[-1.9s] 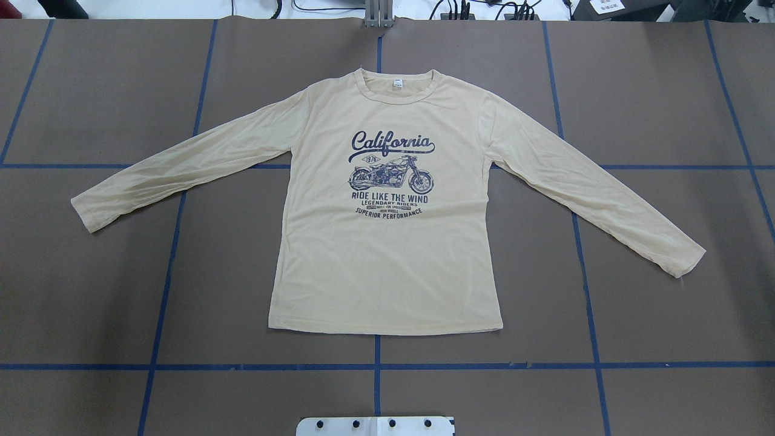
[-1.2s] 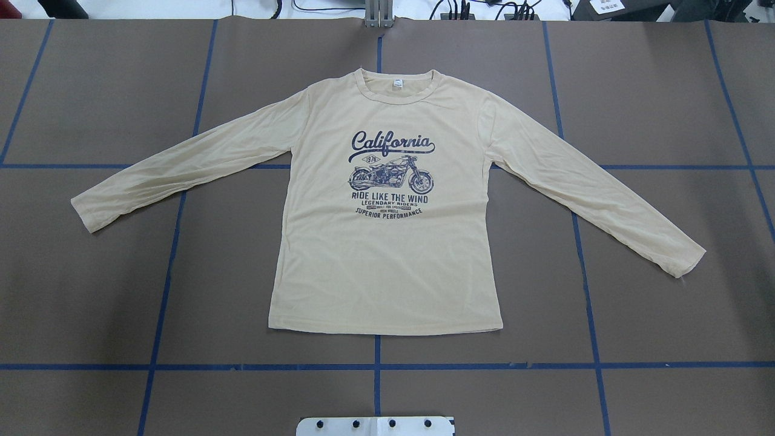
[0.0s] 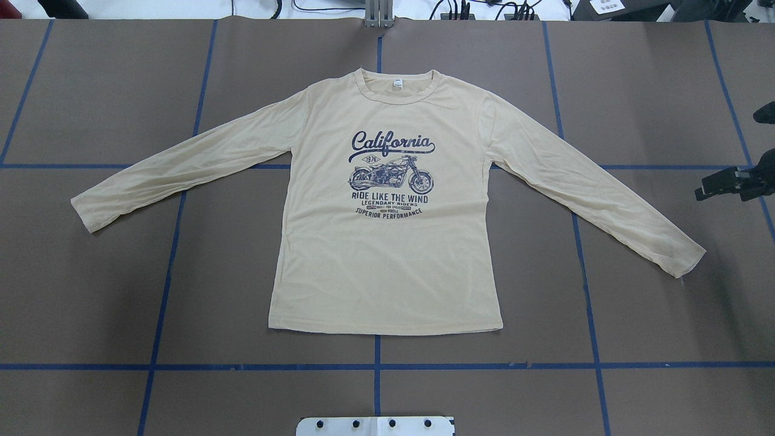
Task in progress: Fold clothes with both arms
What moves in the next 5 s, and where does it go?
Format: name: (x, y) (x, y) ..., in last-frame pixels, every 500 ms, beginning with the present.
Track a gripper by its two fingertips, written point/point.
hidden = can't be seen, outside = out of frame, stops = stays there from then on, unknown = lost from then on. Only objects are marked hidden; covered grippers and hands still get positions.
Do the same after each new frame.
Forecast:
cream long-sleeve shirt: (387, 200) (387, 200) (387, 200) (387, 200) (387, 200) (387, 200) (387, 200) (387, 198) (379, 195) (366, 196) (359, 200)
robot's right gripper: (699, 196)/(741, 196) (689, 226)/(729, 225) (678, 250)/(718, 247) (677, 254)/(714, 250) (682, 256)/(707, 254) (685, 255)/(692, 255) (686, 242)/(687, 242) (676, 198)/(677, 198) (594, 103)/(595, 103) (465, 56)/(466, 56) (374, 92)/(376, 91)

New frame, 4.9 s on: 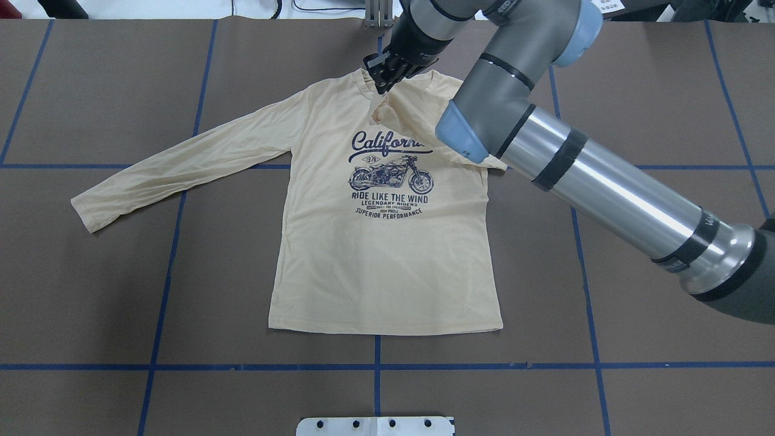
robot's left gripper: outside outside outside outside outside (2, 151)/(46, 153) (63, 186)/(106, 183) (59, 199)/(102, 197) (60, 205)/(99, 203) (66, 207)/(99, 206) (78, 207)/(91, 206)
robot's right gripper: (380, 89)/(381, 89) (360, 98)/(361, 98) (342, 87)/(344, 87) (313, 83)/(347, 75) (334, 92)/(381, 88) (427, 98)/(476, 98) (506, 113)/(556, 112) (526, 125)/(576, 122) stops

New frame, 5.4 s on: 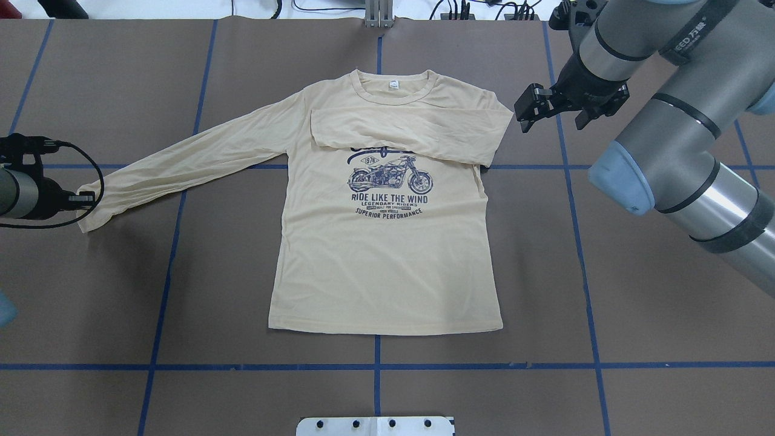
cream long-sleeve shirt: (360, 199) (363, 199) (369, 198) (377, 197) (385, 200) stops
robot's left gripper: (88, 205)/(89, 205) (117, 199)/(118, 199) (163, 124)/(164, 124) (217, 65)/(218, 65) (353, 99)/(354, 99) (426, 123)/(427, 123) (448, 147)/(449, 147) (466, 155)/(490, 145) (395, 154)/(434, 139) (359, 169)/(398, 153) (334, 192)/(381, 181)
robot's right gripper: (525, 129)/(575, 125) (533, 131)/(583, 129) (558, 148)/(608, 146) (575, 155)/(625, 153) (591, 153)/(643, 152) (595, 151)/(646, 150) (594, 151)/(645, 150) (591, 150)/(643, 150) (584, 146)/(632, 145) (594, 157)/(641, 157) (615, 193)/(665, 196)

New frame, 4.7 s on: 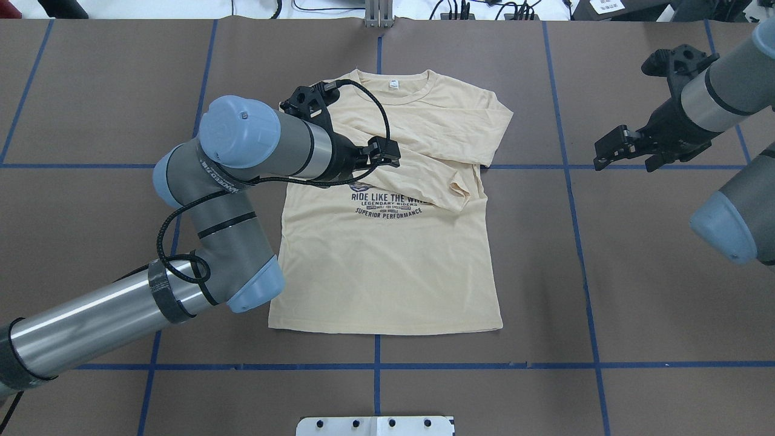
robot's left gripper: (354, 178)/(395, 162) (322, 200)/(370, 191) (315, 212)/(364, 205) (320, 214)/(369, 207) (321, 214)/(370, 207) (321, 214)/(370, 207) (321, 214)/(370, 207) (321, 214)/(370, 207) (317, 215)/(366, 208) (303, 260)/(350, 256) (266, 283)/(311, 280)
robot's right gripper: (599, 167)/(646, 168) (613, 209)/(663, 212) (547, 271)/(597, 272) (498, 323)/(546, 323) (469, 319)/(513, 318) (472, 319)/(513, 319) (478, 322)/(513, 322) (490, 323)/(500, 323) (492, 324)/(493, 324) (487, 318)/(488, 318) (487, 307)/(488, 307)

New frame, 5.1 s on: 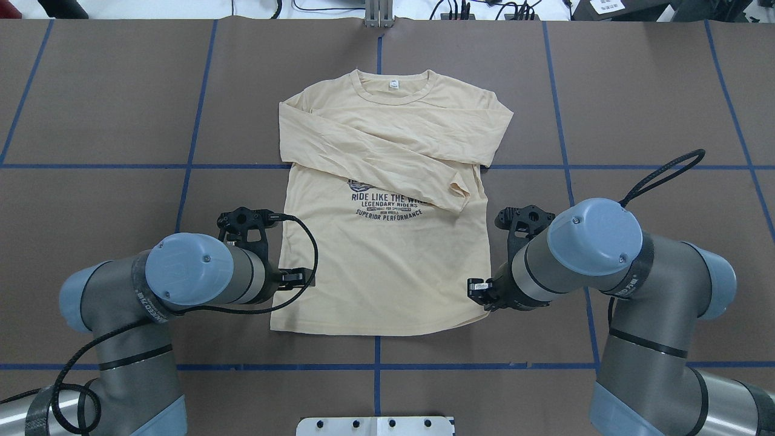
cream long-sleeve shirt: (389, 203) (388, 202) (387, 202) (387, 201) (387, 200) (387, 199) (387, 199) (387, 199) (389, 199) (387, 216) (380, 250)
robot's left gripper: (263, 284)/(306, 281) (260, 294)/(300, 292) (260, 306)/(296, 304) (264, 312)/(294, 311) (265, 318)/(292, 317) (271, 326)/(295, 325) (277, 327)/(293, 327) (280, 327)/(289, 327) (285, 326)/(286, 326) (273, 344)/(274, 344) (258, 413)/(259, 413)
robot's right gripper: (487, 306)/(488, 306) (488, 300)/(489, 300) (489, 298)/(490, 298) (491, 293)/(492, 293) (493, 290)/(494, 290) (494, 289)/(495, 289) (495, 287)/(496, 287) (497, 285)/(498, 286) (499, 284)/(500, 284) (516, 294)/(517, 294) (529, 338)/(530, 338)

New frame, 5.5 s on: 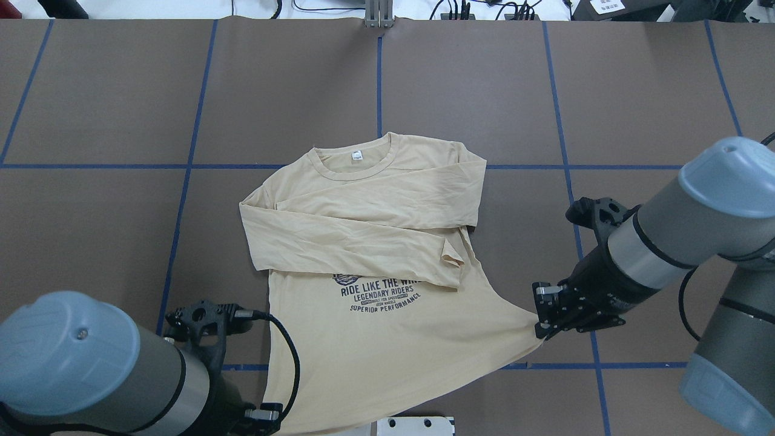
cream long-sleeve shirt: (374, 283) (374, 248) (373, 215) (372, 214) (369, 212) stops
robot's left gripper: (261, 432)/(262, 432) (263, 323)/(264, 323) (238, 227)/(239, 227) (235, 201)/(235, 201) (256, 189)/(257, 188) (263, 175)/(264, 175) (257, 159)/(258, 158) (256, 154)/(257, 154) (255, 154)/(255, 154) (266, 166)/(266, 166) (267, 170)/(268, 170)
robot's right gripper: (538, 334)/(539, 335) (531, 237)/(532, 237) (517, 196)/(518, 197) (512, 180)/(514, 181) (493, 155)/(495, 155) (481, 140)/(482, 140) (478, 136)/(479, 136) (479, 135)/(480, 135) (474, 134)/(475, 134) (462, 143)/(463, 143) (458, 143)/(464, 145)

